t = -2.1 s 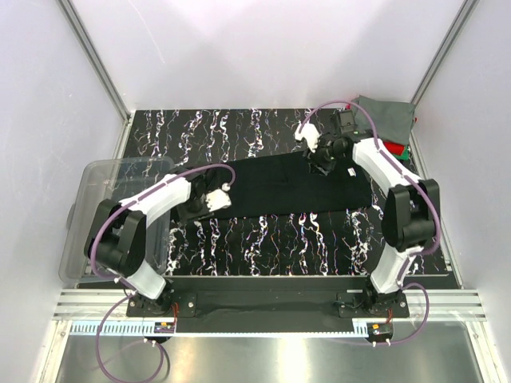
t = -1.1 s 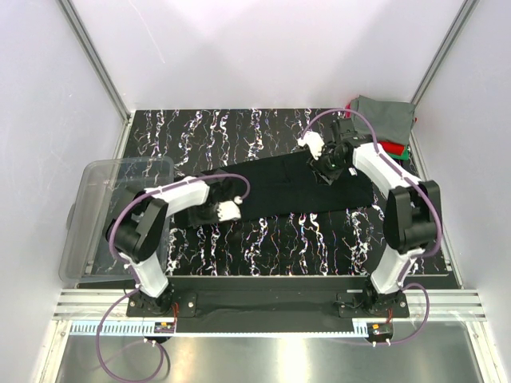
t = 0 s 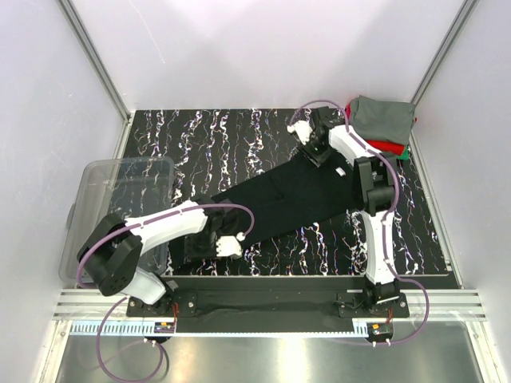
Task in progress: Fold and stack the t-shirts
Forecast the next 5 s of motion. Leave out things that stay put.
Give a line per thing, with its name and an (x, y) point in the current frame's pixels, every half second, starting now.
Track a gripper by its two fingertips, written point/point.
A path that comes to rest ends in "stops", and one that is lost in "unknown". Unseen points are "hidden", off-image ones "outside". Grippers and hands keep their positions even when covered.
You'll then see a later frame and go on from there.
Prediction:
black t-shirt: (279, 201) (256, 200) (255, 204) (255, 203) (256, 202) (264, 194) (272, 193) (276, 191) stops
left gripper: (188, 259)/(187, 251) (226, 259)/(226, 251) (250, 258)/(250, 251) (232, 252)/(232, 245) (233, 250)/(233, 243) (254, 241)/(254, 234) (271, 247)/(273, 240) (280, 242)/(281, 234) (244, 203)/(249, 188) (240, 248)/(245, 235) (230, 271)/(242, 265)
right gripper: (308, 160)/(318, 166) (282, 141)/(291, 145) (278, 134)/(287, 140) (287, 143)/(298, 151) (286, 153)/(297, 161) (282, 141)/(291, 147) (284, 143)/(293, 149) (290, 147)/(299, 153) (318, 190)/(330, 194) (313, 248)/(325, 256) (305, 267)/(318, 271)

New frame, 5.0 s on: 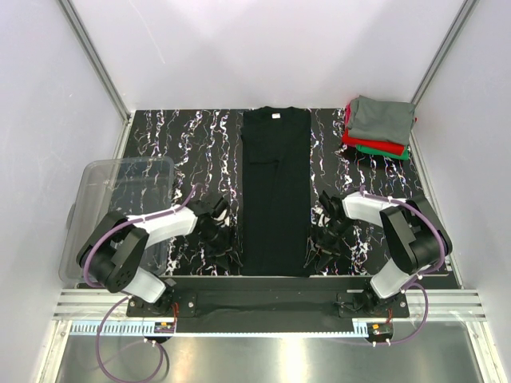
black t-shirt: (276, 191) (276, 191) (276, 191) (277, 182) (276, 166) (276, 163) (276, 160) (276, 160) (276, 160) (277, 159) (281, 158)
left gripper: (229, 271)/(242, 265) (237, 272)/(247, 268) (241, 271)/(249, 268) (252, 237)/(254, 236) (249, 201)/(252, 200) (246, 183)/(248, 183) (239, 172)/(245, 169) (230, 190)/(244, 184) (239, 212)/(254, 205) (244, 210)/(254, 206) (247, 197)/(251, 195)
right gripper: (305, 266)/(318, 271) (304, 268)/(315, 272) (304, 270)/(311, 272) (307, 250)/(309, 251) (310, 212)/(313, 213) (304, 181)/(306, 182) (306, 173)/(312, 176) (314, 189)/(326, 196) (308, 205)/(318, 212) (304, 207)/(312, 211) (309, 202)/(313, 204)

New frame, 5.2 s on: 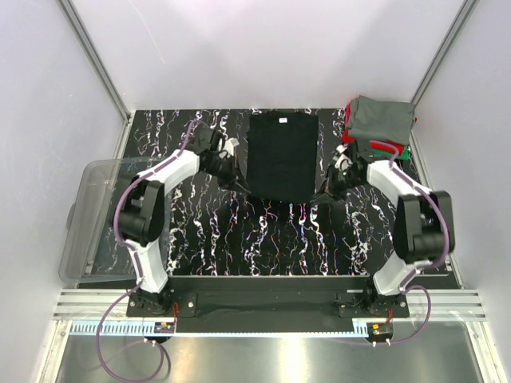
black t-shirt: (283, 157) (283, 159) (282, 154) (281, 142) (281, 141) (281, 141) (281, 141) (280, 140) (287, 140) (309, 136) (339, 120)
left gripper: (248, 193)/(251, 191) (248, 189)/(251, 188) (253, 160)/(257, 158) (257, 133)/(262, 127) (259, 139)/(258, 127) (264, 148)/(256, 131) (270, 153)/(260, 134) (271, 153)/(260, 134) (260, 151)/(255, 134) (236, 149)/(238, 133) (240, 151)/(242, 136)
right gripper: (311, 200)/(313, 202) (314, 194)/(317, 195) (314, 164)/(318, 167) (312, 132)/(321, 139) (310, 135)/(321, 144) (307, 139)/(320, 149) (305, 140)/(318, 148) (301, 140)/(314, 146) (306, 138)/(314, 141) (326, 122)/(330, 125) (354, 109)/(359, 112)

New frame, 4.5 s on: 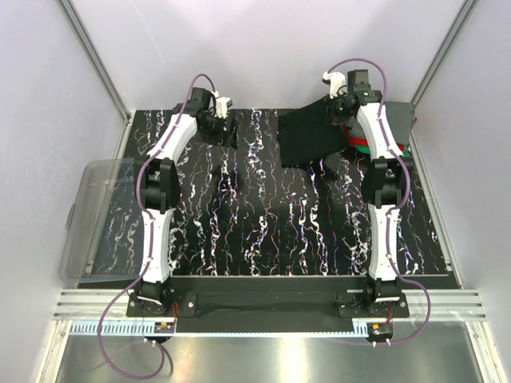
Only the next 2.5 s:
black t-shirt: (311, 135) (341, 119) (371, 103) (378, 106) (380, 113) (384, 114)
left gripper: (235, 148)/(236, 133) (240, 151)/(243, 136) (246, 154)/(249, 139) (247, 154)/(252, 139) (246, 155)/(254, 138) (228, 130)/(239, 106)
right gripper: (327, 120)/(332, 124) (356, 108)/(361, 111) (384, 96)/(390, 99) (392, 96)/(397, 102) (391, 97)/(395, 106) (336, 115)/(348, 125)

